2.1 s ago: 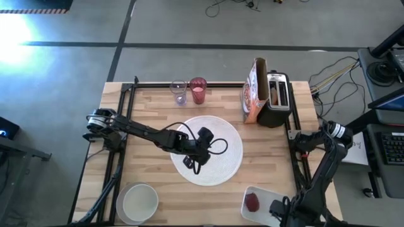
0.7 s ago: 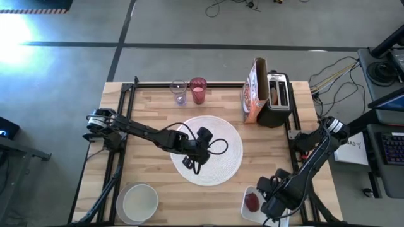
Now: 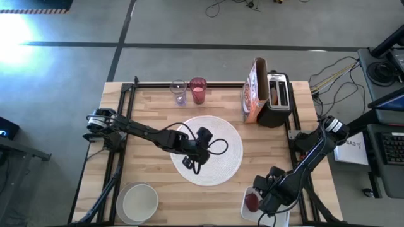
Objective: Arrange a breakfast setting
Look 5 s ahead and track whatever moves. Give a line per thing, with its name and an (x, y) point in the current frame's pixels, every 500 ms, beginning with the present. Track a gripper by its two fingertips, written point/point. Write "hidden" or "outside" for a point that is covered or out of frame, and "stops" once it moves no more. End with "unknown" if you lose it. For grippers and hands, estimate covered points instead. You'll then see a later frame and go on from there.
white rectangular container: (265, 207) (265, 207) (268, 207) (272, 206) (276, 204) (281, 204) (283, 204) stops
dark red food piece: (252, 202) (253, 200) (258, 199) (265, 194) (271, 190) (275, 190) (277, 190) (277, 190) (278, 189) hidden hidden
robot's right gripper: (266, 195)/(267, 192) (270, 198)/(270, 198) (277, 204)/(277, 204) (288, 207)/(288, 207) (294, 207)/(294, 207) (297, 206)/(297, 206) (297, 203)/(299, 203) (301, 203)/(306, 202) (289, 197)/(293, 196) (258, 190)/(260, 188) (259, 189)/(261, 188)

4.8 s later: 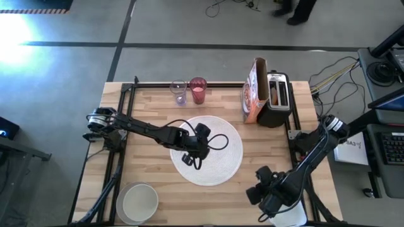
off-white bowl: (140, 202) (140, 202) (140, 202) (140, 202) (140, 202) (140, 202) (140, 202) (140, 202) (145, 200) (157, 194) (169, 188)
robot's left gripper: (207, 143)/(204, 148) (207, 143)/(204, 148) (207, 143)/(204, 148) (206, 142)/(204, 149) (185, 143)/(185, 149) (157, 169)/(157, 177) (145, 179)/(145, 186) (143, 182)/(143, 189) (146, 187)/(147, 189) (146, 187)/(146, 187) (170, 174)/(170, 174)
robot's right gripper: (258, 190)/(261, 189) (261, 188)/(263, 187) (265, 187)/(267, 186) (259, 168)/(262, 165) (257, 152)/(262, 148) (252, 143)/(256, 138) (251, 144)/(256, 140) (251, 146)/(256, 143) stops

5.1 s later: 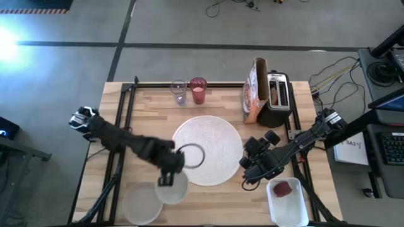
off-white bowl: (172, 187) (178, 175) (183, 164) (188, 154) stops
beige plate: (143, 203) (143, 203) (143, 203) (143, 203) (143, 203) (143, 203) (143, 203) (145, 203) (148, 204) (160, 208) (179, 207)
robot's left gripper: (174, 167)/(174, 167) (183, 144)/(183, 144) (186, 143)/(186, 143) (183, 139)/(183, 142) (168, 158)/(168, 161) (145, 178)/(146, 181) (144, 179)/(146, 183) (145, 179)/(146, 184) (147, 182)/(147, 183) (153, 190)/(153, 190) (175, 186)/(175, 186)
robot's right gripper: (250, 146)/(253, 142) (249, 147)/(252, 143) (247, 146)/(251, 142) (245, 147)/(249, 143) (244, 148)/(248, 144) (243, 148)/(246, 145) (242, 149)/(245, 146) (240, 150)/(244, 146) (239, 151)/(243, 147) stops

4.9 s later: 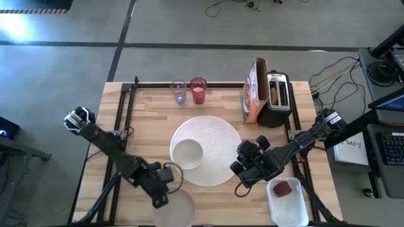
beige plate: (174, 210) (203, 195) (216, 184) (223, 171) (223, 157) (221, 156) stops
robot's left gripper: (169, 189)/(169, 189) (199, 173)/(199, 173) (216, 165)/(216, 165) (223, 149)/(223, 149) (220, 136)/(220, 136) (218, 136)/(218, 137) (219, 133)/(220, 137) (210, 129)/(210, 134) (194, 123)/(194, 128) (190, 124)/(189, 129) (187, 114)/(187, 119)
robot's right gripper: (237, 152)/(241, 148) (236, 153)/(239, 149) (236, 157)/(239, 153) (237, 161)/(240, 157) (236, 161)/(239, 157) stops

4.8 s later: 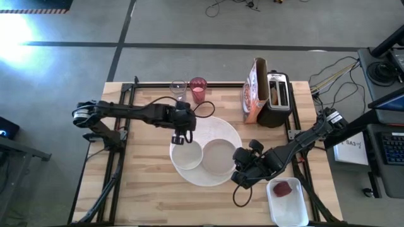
pink translucent cup: (198, 90) (198, 90) (198, 90) (198, 90) (198, 90) (198, 90) (198, 90) (200, 96) (200, 109) (201, 120) (201, 123)
robot's left gripper: (189, 121)/(188, 127) (187, 108)/(186, 113) (195, 102)/(194, 109) (185, 90)/(186, 96) (191, 90)/(191, 97) (198, 89)/(197, 95) (200, 95)/(199, 97) (199, 100)/(199, 100) (200, 115)/(200, 115) (198, 126)/(198, 126) (199, 128)/(199, 128)

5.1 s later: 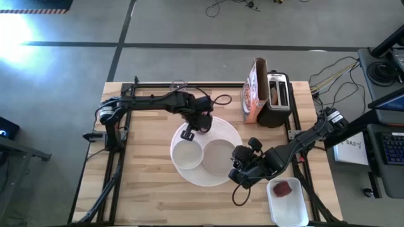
robot's left gripper: (200, 128)/(200, 128) (199, 128)/(199, 129) (198, 127)/(198, 128) (194, 123)/(194, 124) (184, 125)/(184, 126) (178, 127)/(178, 128) (178, 126)/(178, 128) (182, 123)/(182, 124) (177, 122)/(178, 124) stops
robot's right gripper: (231, 159)/(234, 154) (231, 159)/(233, 155) (230, 159)/(233, 155) (230, 159)/(233, 155) (230, 159)/(233, 155) (229, 160)/(232, 156) (229, 160)/(232, 156) (229, 160)/(232, 155) (229, 160)/(231, 156) (226, 160)/(229, 156) (223, 156)/(226, 152)

